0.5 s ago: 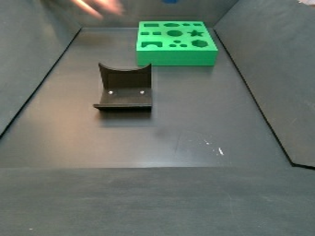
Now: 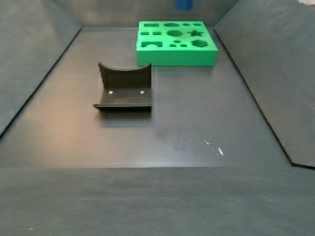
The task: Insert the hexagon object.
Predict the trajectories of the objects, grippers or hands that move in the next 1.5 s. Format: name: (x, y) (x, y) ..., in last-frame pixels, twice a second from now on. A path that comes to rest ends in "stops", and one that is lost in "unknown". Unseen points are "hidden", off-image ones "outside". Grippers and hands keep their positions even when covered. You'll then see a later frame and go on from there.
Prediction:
blue hexagonal peg: (184, 4) (197, 9) (201, 17) (204, 21)

